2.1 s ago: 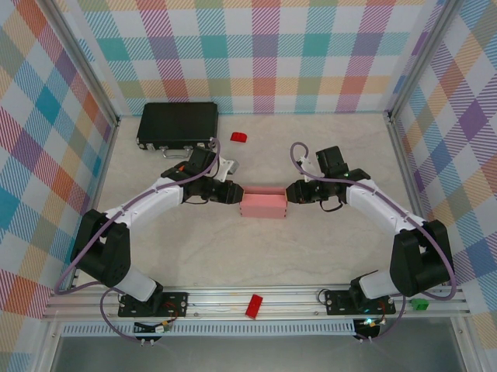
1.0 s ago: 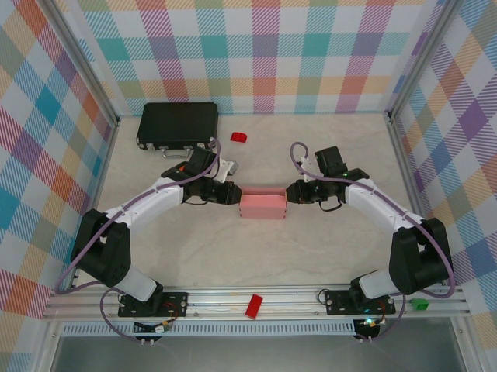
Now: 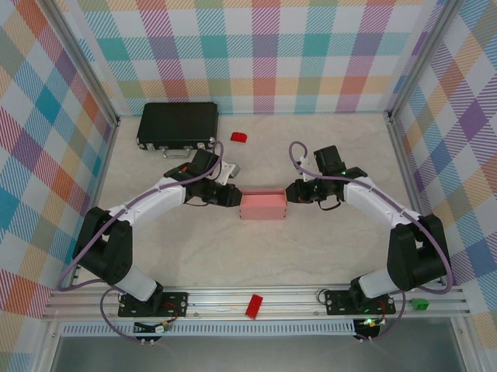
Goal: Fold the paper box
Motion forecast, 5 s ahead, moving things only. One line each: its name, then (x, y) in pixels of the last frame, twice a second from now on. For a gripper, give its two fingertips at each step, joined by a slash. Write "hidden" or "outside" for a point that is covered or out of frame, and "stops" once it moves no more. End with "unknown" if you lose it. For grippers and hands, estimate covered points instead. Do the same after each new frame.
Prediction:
robot's right gripper: (285, 197)/(287, 197) (286, 198)/(288, 198) (286, 201)/(289, 201) (287, 204)/(290, 204) (290, 189)/(294, 189) (283, 176)/(288, 176) (278, 182)/(282, 182) (279, 190)/(283, 190) stops

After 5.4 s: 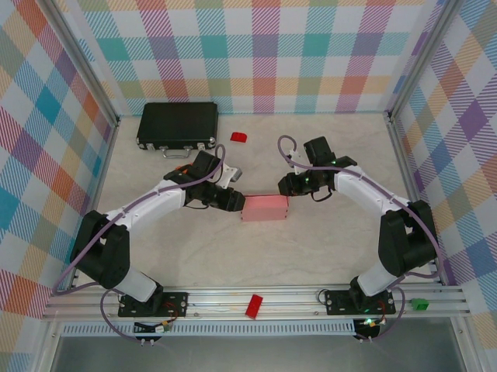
robot's right gripper: (279, 191)/(283, 191) (279, 191)/(283, 191) (279, 191)/(283, 191) (279, 192)/(283, 191) (279, 192)/(283, 191) (280, 186)/(287, 185) (282, 182)/(288, 182) (282, 183)/(287, 183) (281, 186)/(286, 185) (287, 179)/(294, 179) (294, 190)/(301, 190)

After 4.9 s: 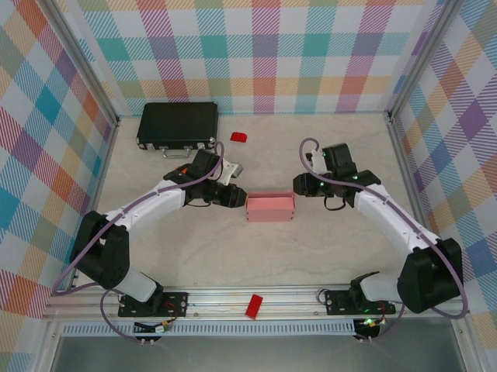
robot's right gripper: (294, 186)/(301, 186) (294, 199)/(300, 199) stops

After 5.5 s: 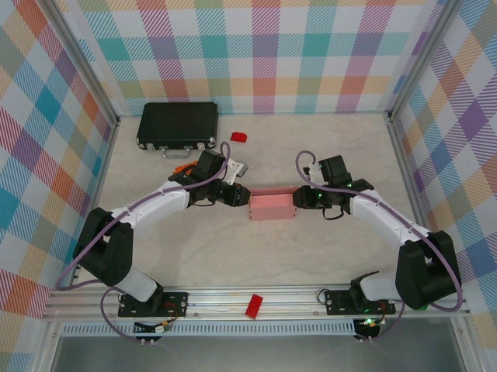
robot's left gripper: (246, 197)/(250, 198) (248, 196)/(253, 198) (249, 197)/(253, 198) (248, 201)/(251, 201) (248, 203)/(251, 203) (249, 203)/(251, 204) (249, 203)/(251, 204) (246, 205)/(252, 208) (244, 206)/(254, 211) (242, 196)/(256, 198) (248, 202)/(256, 204)
robot's right gripper: (293, 200)/(299, 200) (294, 200)/(299, 201) (294, 201)/(298, 201) (294, 201)/(298, 201) (292, 201)/(301, 201) (291, 191)/(302, 191) (288, 189)/(298, 189) (288, 195)/(297, 195) (287, 194)/(297, 194) (287, 194)/(297, 194) (287, 198)/(296, 198)

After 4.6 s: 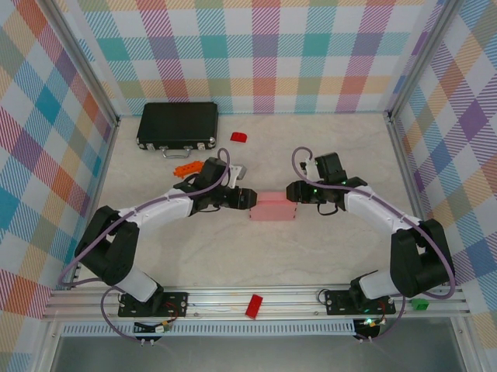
pink paper box: (273, 206) (272, 207) (272, 207) (272, 208) (270, 210) (267, 215) (268, 218) stops
robot's left gripper: (244, 198)/(256, 200) (248, 202)/(255, 204) (243, 203)/(255, 204) (243, 199)/(253, 200) (247, 205)/(254, 207) (245, 215)/(252, 217) (240, 227)/(248, 230) (234, 216)/(246, 219) (181, 189)/(201, 187) (136, 186)/(164, 178) (143, 188)/(169, 183)
robot's right gripper: (287, 194)/(297, 195) (287, 198)/(296, 198) (287, 199)/(296, 198) (287, 199)/(296, 198) (286, 202)/(295, 201) (286, 214)/(294, 212) (286, 225)/(295, 222) (300, 216)/(311, 215) (338, 191)/(352, 196) (353, 183)/(368, 190) (343, 178)/(361, 182)

